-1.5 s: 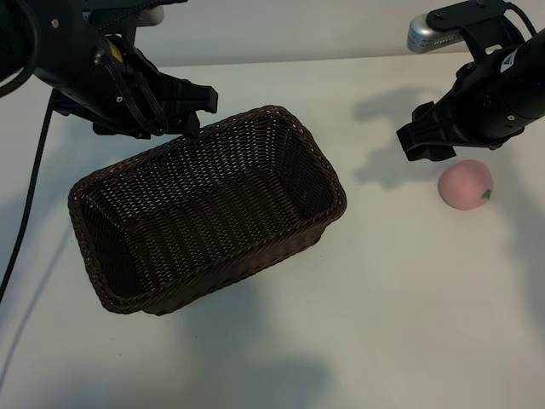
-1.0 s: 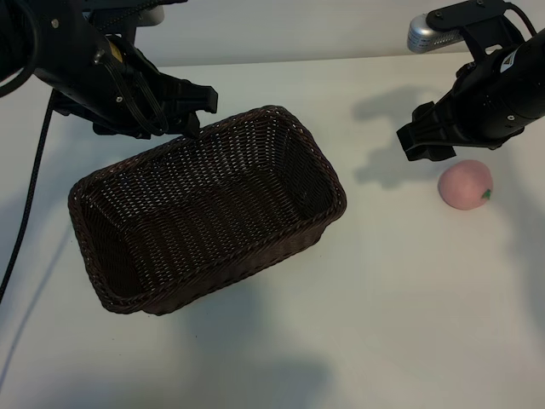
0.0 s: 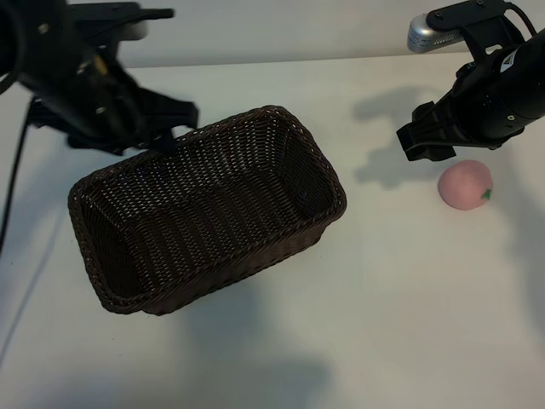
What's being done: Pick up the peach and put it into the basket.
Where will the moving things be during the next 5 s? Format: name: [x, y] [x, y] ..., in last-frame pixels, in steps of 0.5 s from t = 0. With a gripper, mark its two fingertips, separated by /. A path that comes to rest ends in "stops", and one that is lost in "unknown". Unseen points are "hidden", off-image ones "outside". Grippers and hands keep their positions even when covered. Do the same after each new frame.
dark brown wicker basket: [207, 210] [207, 210] [207, 210] [207, 210] [218, 212] [229, 215] [226, 202] [222, 187] [218, 172] [242, 160] [269, 148]
robot's left gripper: [128, 144]/[173, 144] [52, 207]/[100, 196] [54, 236]/[98, 220] [88, 245]/[128, 229] [108, 258]/[146, 241] [118, 252]/[146, 240] [108, 234]/[135, 221] [114, 204]/[124, 198] [108, 172]/[118, 167] [135, 134]/[145, 130] [177, 128]/[187, 125]

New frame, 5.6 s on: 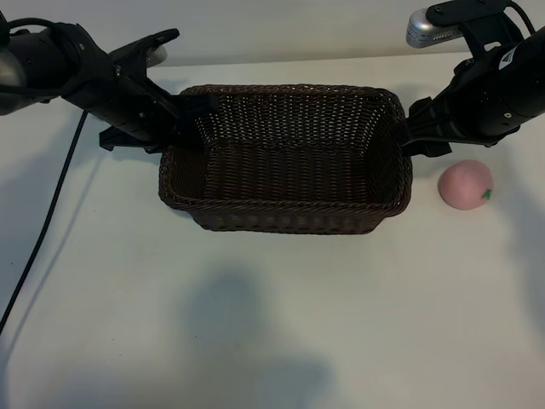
robot's left gripper: [194, 147]/[204, 144] [194, 147]/[204, 144] [196, 152]/[205, 149] [183, 159]/[222, 145] [151, 110]/[193, 102] [36, 69]/[84, 68] outside outside outside outside outside

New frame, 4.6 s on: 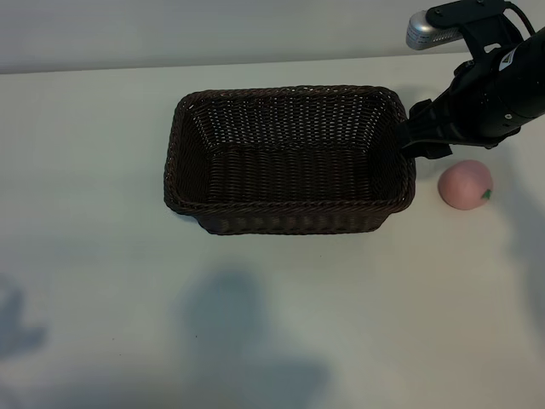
pink peach: [465, 185] [465, 185] [465, 185] [465, 185] [465, 185] [467, 187] [472, 178] [486, 125] [463, 88] [385, 106] [337, 126]
robot's right gripper: [407, 149]/[448, 137] [407, 150]/[448, 138] [407, 149]/[448, 136] [412, 148]/[452, 135] [457, 161]/[496, 154] [448, 182]/[484, 175] [471, 190]/[474, 189] [497, 108]/[500, 107] [491, 73]/[495, 72] [379, 95]/[382, 94] [332, 129]/[334, 128]

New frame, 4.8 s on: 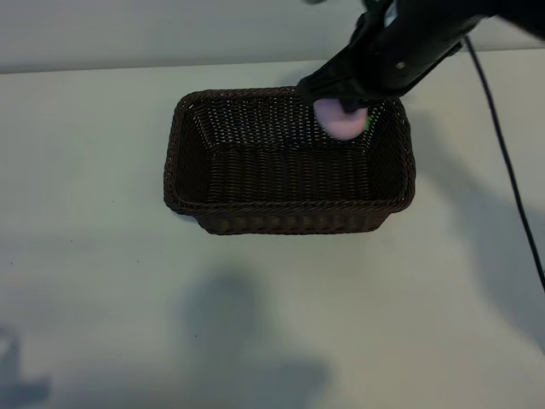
pink peach: [341, 112] [332, 141] [324, 170] [320, 179] stops
robot's right gripper: [344, 103]/[347, 102] [325, 151]/[328, 150] [318, 169]/[339, 160] [290, 122]/[329, 108] [406, 37]/[448, 28] outside outside outside outside outside outside

